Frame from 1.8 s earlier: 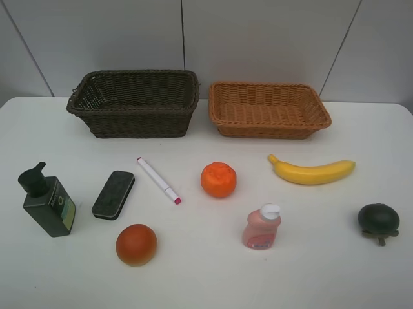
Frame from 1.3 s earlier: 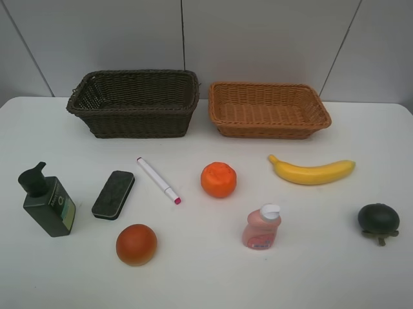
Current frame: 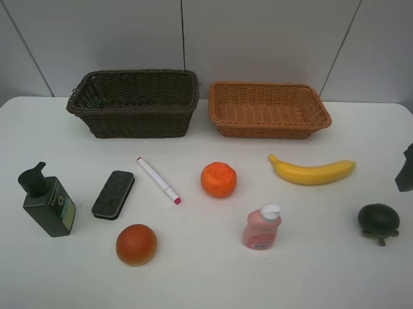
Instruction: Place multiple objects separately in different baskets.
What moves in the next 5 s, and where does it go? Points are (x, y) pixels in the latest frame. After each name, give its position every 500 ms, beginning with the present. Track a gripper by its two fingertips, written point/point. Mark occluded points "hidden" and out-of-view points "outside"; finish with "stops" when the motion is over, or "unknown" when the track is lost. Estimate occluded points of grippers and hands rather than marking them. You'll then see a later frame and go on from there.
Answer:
dark mangosteen: (379, 222) (379, 222) (379, 222) (378, 222) (377, 205) (379, 127) (326, 80) (301, 82) (291, 91) (281, 99) (282, 105)
black robot gripper: (399, 189)/(412, 192) (375, 207)/(410, 209) (356, 222)/(404, 223) (350, 228)/(395, 230) (354, 211)/(392, 214) (358, 132)/(395, 137) (309, 85)/(339, 89) (289, 87)/(318, 91) (283, 96)/(315, 100) (277, 104)/(312, 110) (289, 119)/(317, 117)

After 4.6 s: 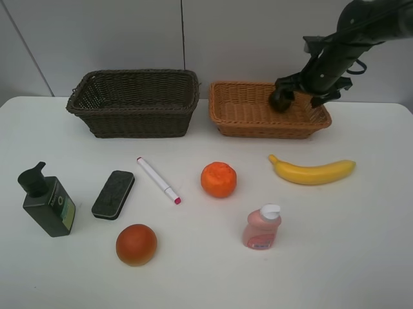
dark mangosteen: (280, 101) (282, 106) (285, 111) stops
yellow banana: (312, 173) (312, 173) (312, 173) (312, 173) (312, 173) (314, 173) (320, 173) (325, 168) (346, 122) (328, 58) (280, 88)
black robot gripper: (277, 100)/(314, 106) (293, 127)/(319, 122) (309, 154)/(324, 138) (309, 175)/(319, 152) (299, 190)/(309, 163) (300, 192)/(310, 167) (304, 187)/(309, 169) (307, 182)/(313, 164) (325, 136)/(332, 117) (308, 75)/(315, 57) (267, 106)/(273, 89)

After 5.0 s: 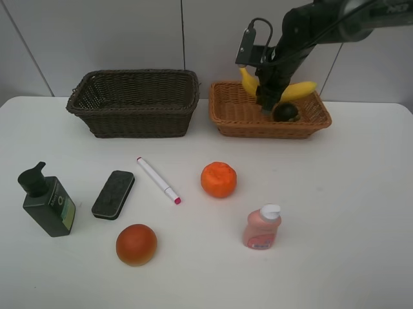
yellow banana: (277, 91) (273, 92) (253, 104) (251, 108) stops
black robot gripper: (265, 109)/(270, 92) (261, 113)/(267, 96) (258, 115)/(267, 94) (260, 113)/(270, 91) (267, 108)/(278, 87) (246, 124)/(257, 103) (220, 158)/(228, 134) (218, 188)/(225, 163) (215, 198)/(223, 170) (213, 203)/(222, 175) (216, 193)/(224, 166)

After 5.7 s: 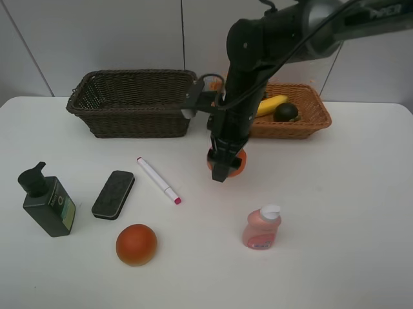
yellow banana: (252, 108) (252, 108) (252, 108) (253, 107) (259, 101) (263, 100) stops
bumpy orange tangerine: (227, 160) (241, 61) (255, 86) (253, 95) (248, 113) stops
black robot gripper: (219, 180)/(226, 153) (231, 80)/(241, 57) (245, 101)/(256, 80) (241, 107)/(254, 85) (238, 107)/(254, 84) (245, 110)/(259, 86) (262, 100)/(276, 77) (270, 159)/(283, 132) (281, 224)/(290, 192) (270, 236)/(280, 203) (260, 251)/(269, 218)

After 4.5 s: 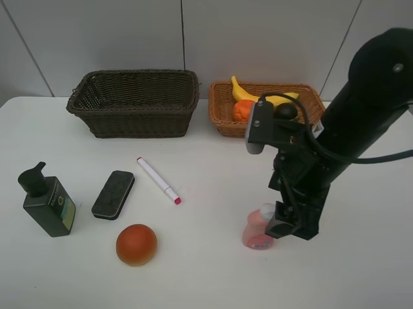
pink bottle with white cap: (262, 228) (262, 228) (262, 228) (261, 213) (260, 198) (236, 123) (190, 68) (164, 75) (161, 94) stops
black robot gripper: (271, 235)/(280, 202) (260, 251)/(269, 218) (259, 249)/(267, 218) (259, 230)/(266, 202) (259, 210)/(266, 186) (236, 134)/(242, 113) (190, 78)/(196, 60) (163, 84)/(169, 69) (158, 101)/(166, 85) (157, 102)/(168, 80) (160, 96)/(170, 74)

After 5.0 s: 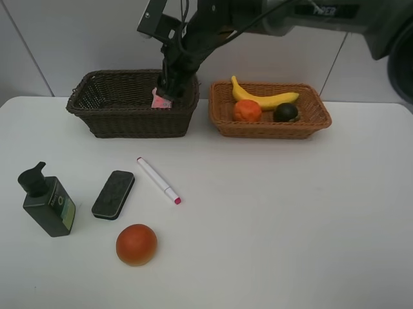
black robot gripper: (160, 95)/(170, 74) (191, 71)/(202, 48) (268, 65)/(279, 41) (395, 79)/(407, 55) outside outside outside outside outside outside outside

